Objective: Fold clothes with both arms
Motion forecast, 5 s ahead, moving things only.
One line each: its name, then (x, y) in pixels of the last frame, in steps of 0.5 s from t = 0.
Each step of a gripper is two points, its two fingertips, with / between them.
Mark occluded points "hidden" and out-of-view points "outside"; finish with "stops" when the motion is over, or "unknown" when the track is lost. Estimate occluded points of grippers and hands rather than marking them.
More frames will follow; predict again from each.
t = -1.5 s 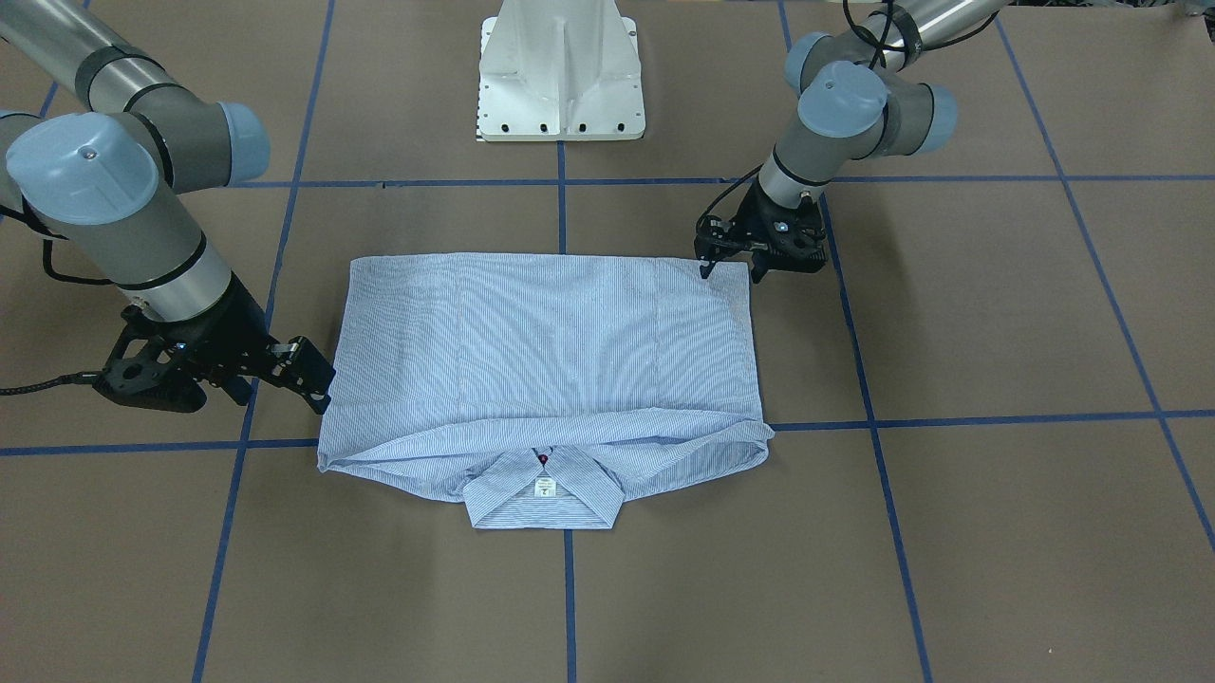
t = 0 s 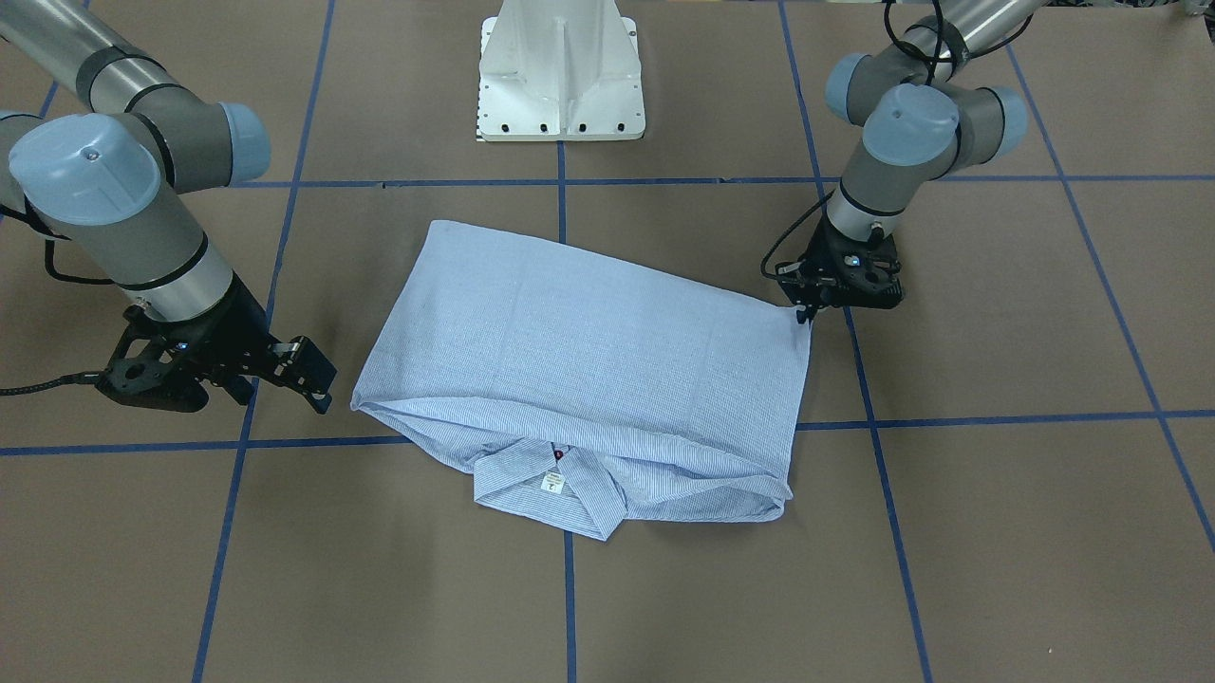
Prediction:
light blue striped shirt: (587, 383) (610, 409) (633, 435) (640, 443) stops
robot's left gripper: (799, 319)/(798, 319) (857, 417)/(857, 417) (850, 511)/(849, 511) (837, 555)/(828, 554) (880, 505)/(818, 495) (895, 432)/(823, 418) (816, 320)/(753, 312) (726, 238)/(670, 233) (689, 207)/(639, 212) (677, 203)/(632, 217) (662, 211)/(619, 225)
robot's right gripper: (324, 407)/(253, 399) (328, 406)/(257, 399) (329, 404)/(258, 397) (334, 402)/(262, 396) (378, 392)/(308, 384) (465, 364)/(403, 349) (497, 354)/(433, 338) (450, 379)/(377, 373) (417, 390)/(340, 389) stops

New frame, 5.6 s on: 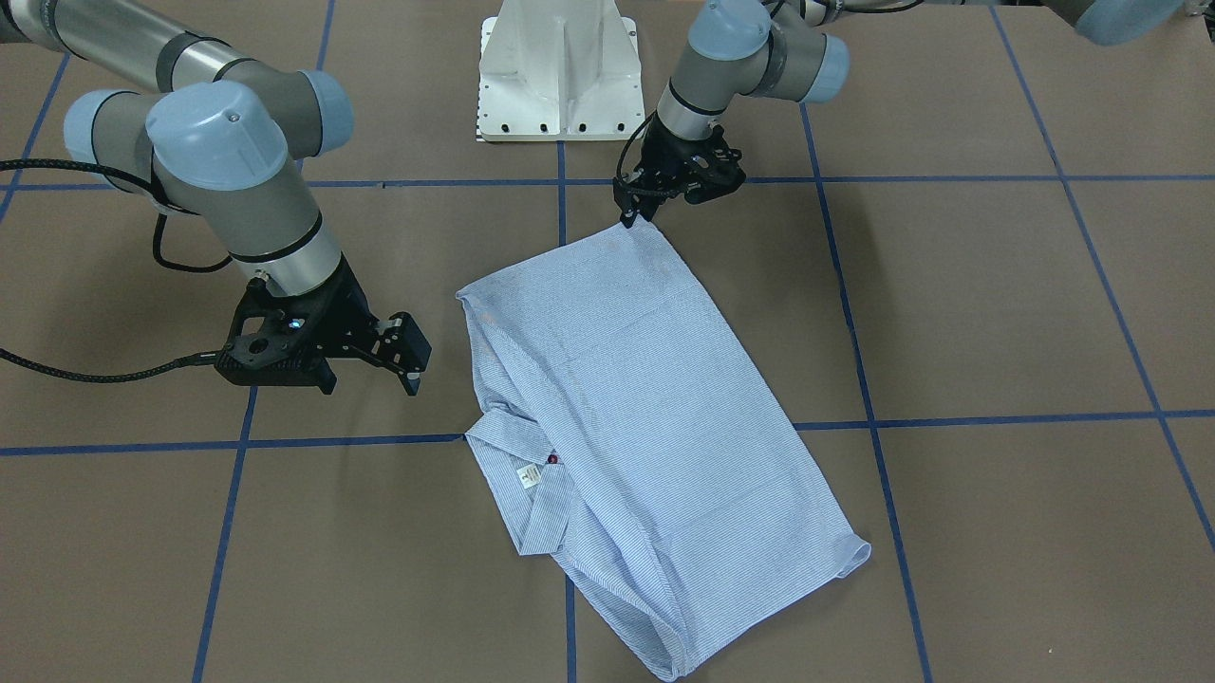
light blue striped shirt: (644, 446) (644, 446) (644, 445) (653, 433) (662, 421) stops
robot's left gripper: (643, 219)/(624, 225) (643, 220)/(627, 225) (634, 220)/(634, 220) (644, 200)/(644, 200) (703, 190)/(703, 190) (721, 184)/(721, 184) (725, 173)/(692, 168) (743, 168)/(686, 155) (790, 187)/(731, 171) (826, 198)/(766, 178) (826, 195)/(765, 175)
robot's right gripper: (412, 390)/(336, 389) (413, 389)/(336, 388) (409, 389)/(333, 388) (404, 382)/(328, 380) (408, 376)/(332, 375) (418, 364)/(343, 364) (443, 348)/(370, 348) (512, 369)/(437, 369) (587, 414)/(509, 412) (633, 424)/(559, 428) (632, 443)/(565, 452)

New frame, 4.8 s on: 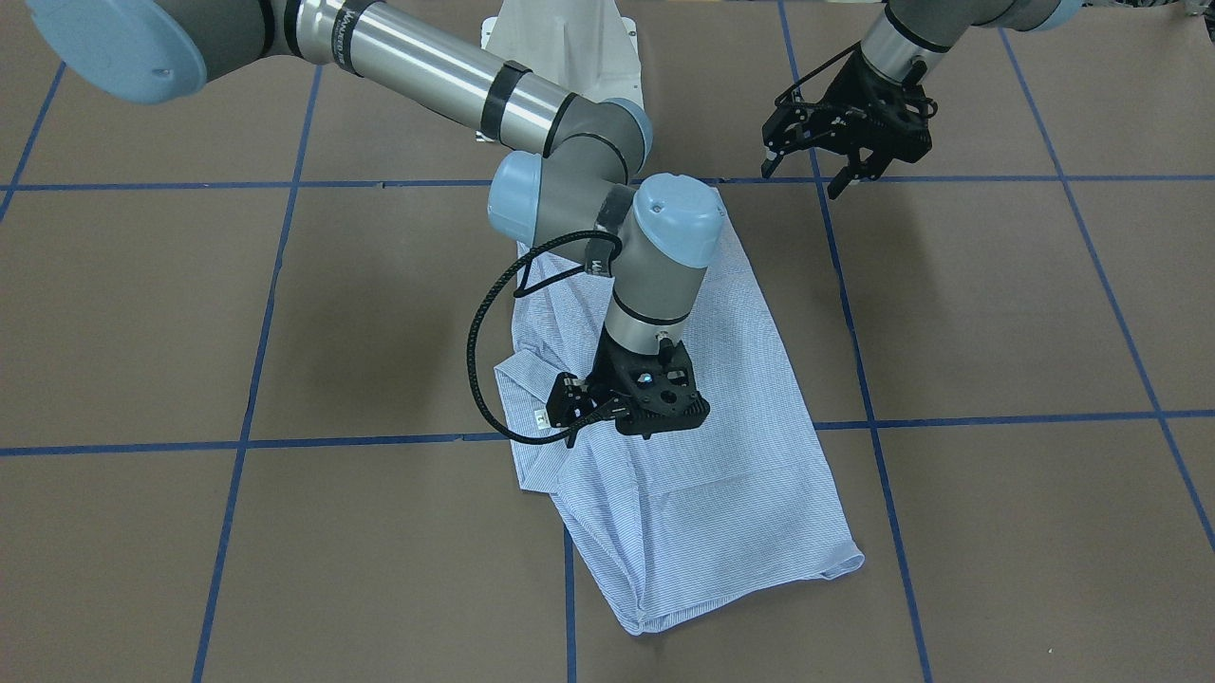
robot's left gripper: (826, 196)/(766, 176) (826, 194)/(765, 175) (824, 194)/(764, 174) (821, 192)/(761, 172) (815, 188)/(755, 168) (814, 188)/(754, 167) (813, 188)/(753, 167) (813, 190)/(753, 170) (812, 189)/(752, 169) (783, 177)/(727, 166) (741, 161)/(693, 164)
robot's right gripper: (639, 436)/(569, 443) (626, 450)/(561, 459) (633, 460)/(569, 471) (613, 459)/(551, 471) (498, 471)/(432, 488) (512, 453)/(438, 469) (587, 392)/(520, 399) (555, 376)/(491, 380) (475, 371)/(409, 380) (515, 342)/(439, 342) (532, 298)/(473, 287)

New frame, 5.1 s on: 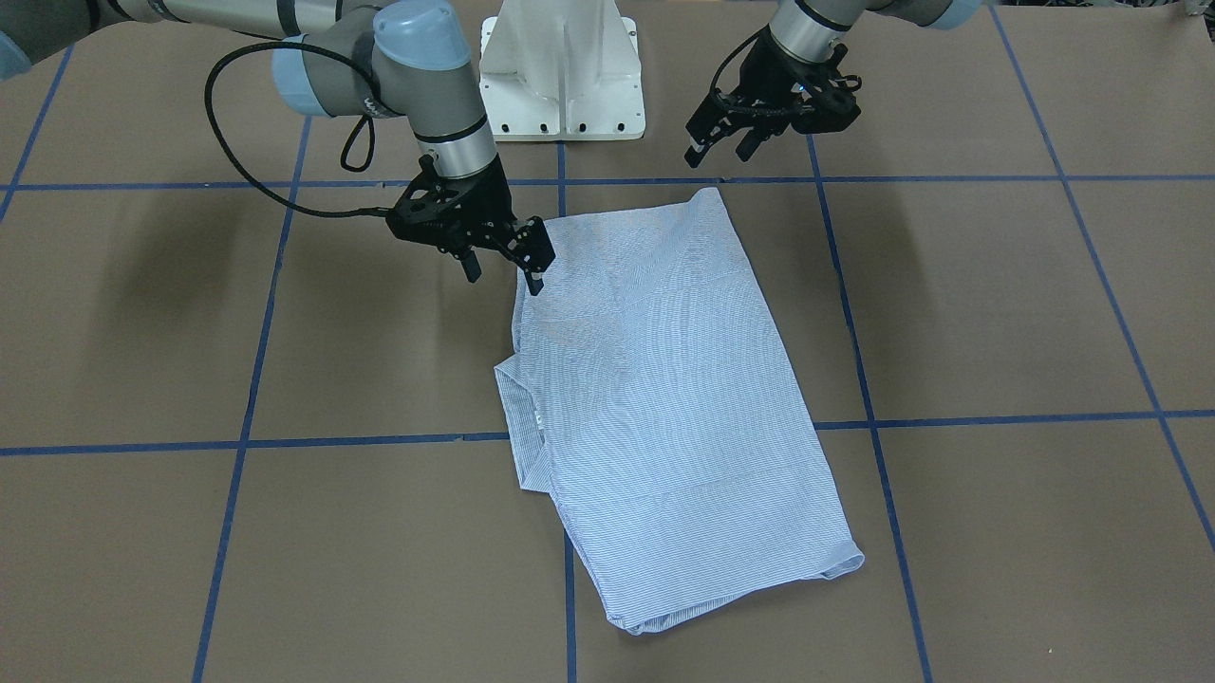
robot's left gripper: (737, 160)/(690, 165) (730, 158)/(688, 169) (728, 156)/(686, 168) (727, 156)/(685, 167) (727, 156)/(685, 167) (727, 155)/(685, 166) (727, 155)/(684, 166) (728, 156)/(686, 168) (716, 153)/(679, 171) (719, 171)/(688, 191) (719, 191)/(698, 205)
robot's right gripper: (535, 293)/(478, 281) (545, 278)/(505, 256) (550, 261)/(517, 239) (541, 257)/(514, 238) (542, 254)/(515, 235) (542, 258)/(515, 240) (547, 259)/(531, 247) (546, 247)/(545, 246) stops

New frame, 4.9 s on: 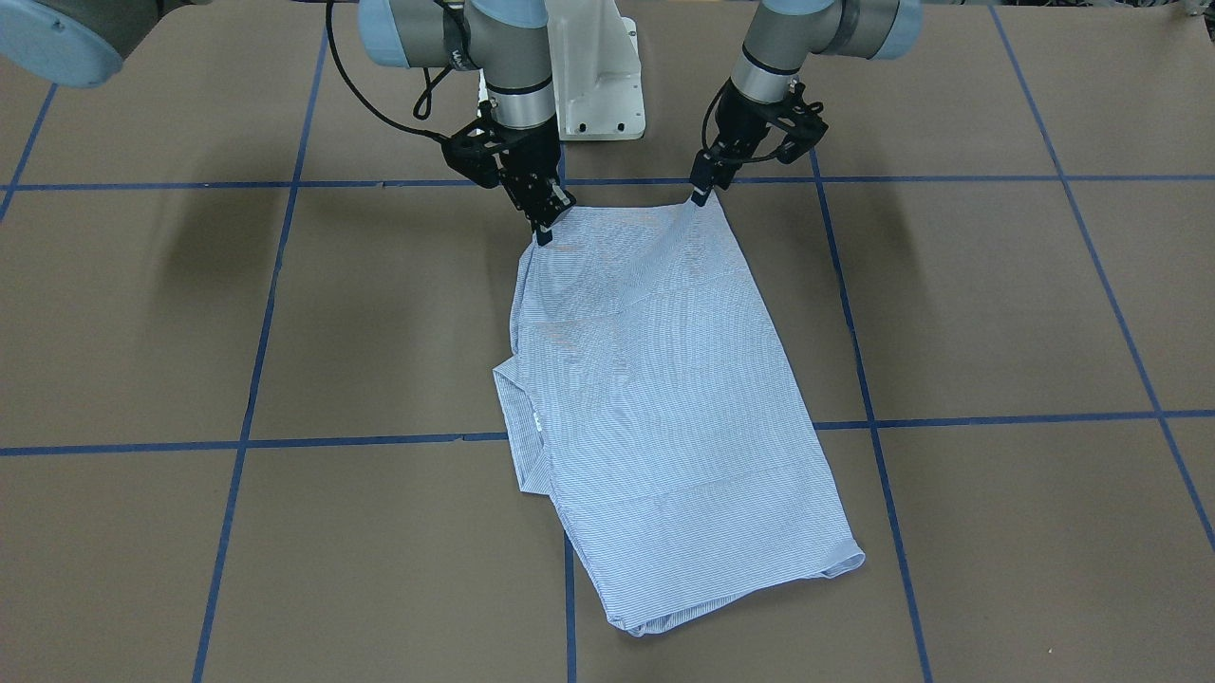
light blue striped shirt: (666, 414) (666, 414) (661, 409) (652, 401) (632, 374) (608, 339) (584, 305) (578, 311) (578, 336) (579, 355) (578, 358)
robot's left gripper: (719, 189)/(697, 204) (716, 196)/(699, 208) (696, 197)/(689, 201) (688, 195)/(688, 195) (666, 147)/(665, 147) (653, 50)/(653, 50) (658, 150)/(657, 150) (693, 237)/(692, 237) (698, 300)/(698, 300) (698, 361)/(698, 361) (712, 372)/(678, 378)
robot's right gripper: (544, 244)/(542, 243) (545, 242)/(543, 241) (544, 242)/(543, 241) (532, 235)/(531, 234) (519, 162)/(518, 162) (492, 83)/(491, 82) (473, 166)/(471, 165) (478, 259)/(476, 258) (488, 333)/(486, 332) (489, 379)/(486, 377) (529, 423)/(486, 403)

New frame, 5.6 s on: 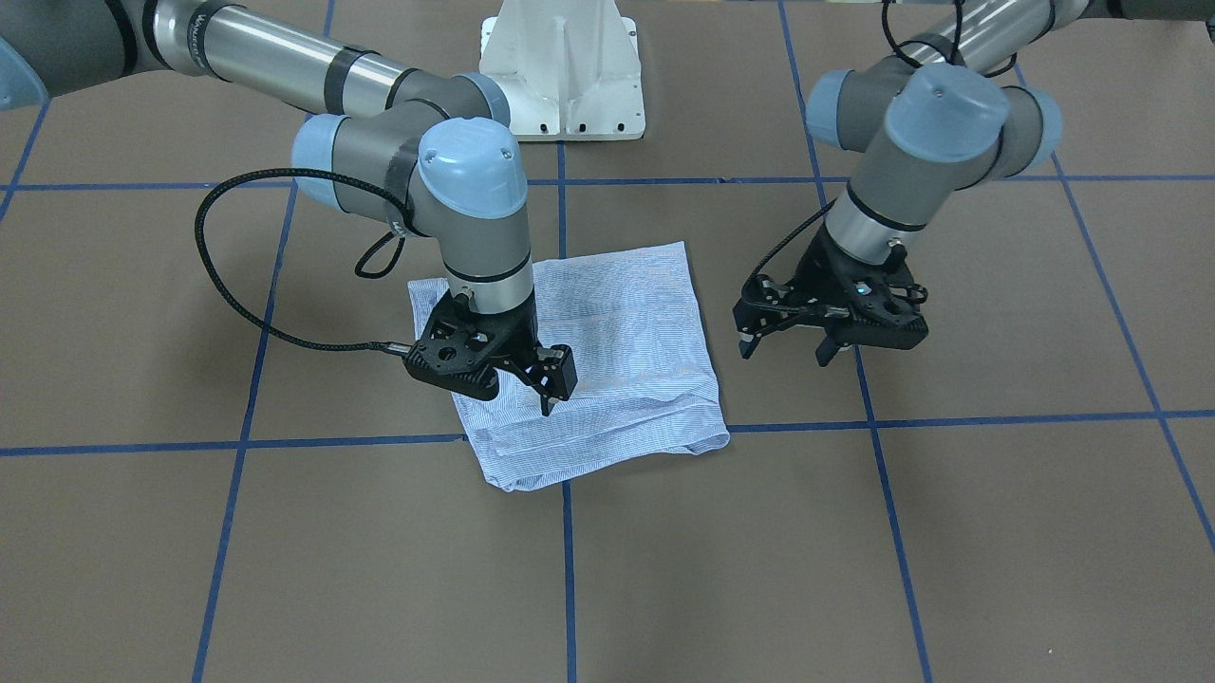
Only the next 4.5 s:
robot's left gripper: (812, 362)/(742, 354) (997, 335)/(918, 317) outside/(1136, 256) outside outside outside outside stops
robot's right gripper: (545, 411)/(476, 388) (367, 400)/(279, 397) (21, 370)/outside outside outside outside outside stops

